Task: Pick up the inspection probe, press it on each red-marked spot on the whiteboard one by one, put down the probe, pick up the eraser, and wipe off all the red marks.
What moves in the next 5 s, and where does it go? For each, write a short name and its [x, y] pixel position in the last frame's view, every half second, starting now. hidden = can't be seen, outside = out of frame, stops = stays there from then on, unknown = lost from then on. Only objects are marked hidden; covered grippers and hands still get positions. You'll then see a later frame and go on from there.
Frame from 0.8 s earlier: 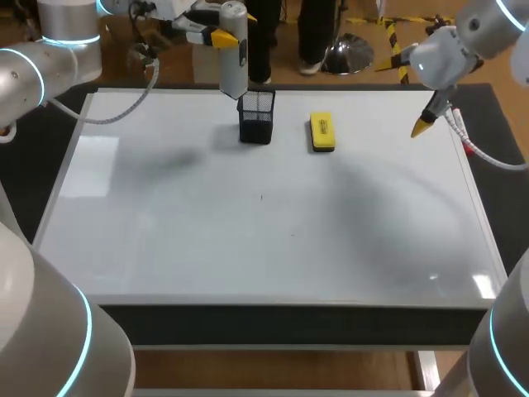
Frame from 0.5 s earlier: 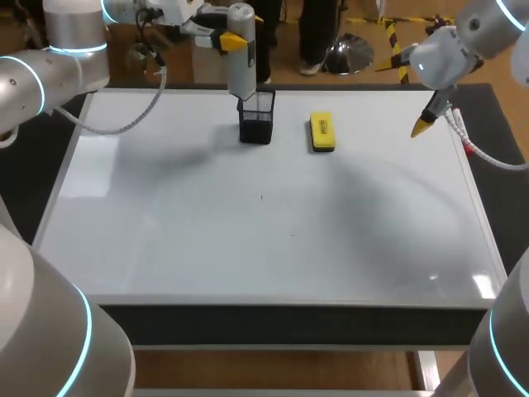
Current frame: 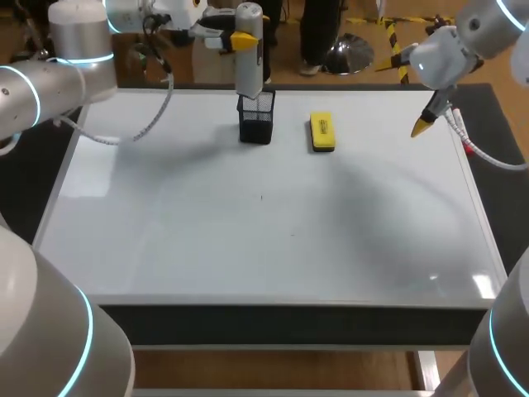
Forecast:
grey cylindrical inspection probe: [250, 51] [251, 51] [253, 55] [254, 58] [255, 63] [255, 65] [254, 68] [256, 76] [256, 85] [255, 89] [256, 92]
robot's left gripper: [258, 28] [259, 28] [261, 28] [262, 33] [261, 37] [260, 38] [260, 42] [263, 50] [263, 62] [262, 67] [264, 71]

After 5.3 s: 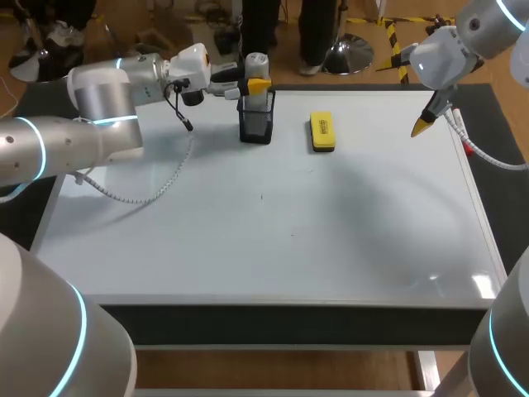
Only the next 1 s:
robot's left gripper: [264, 72] [264, 73] [249, 62]

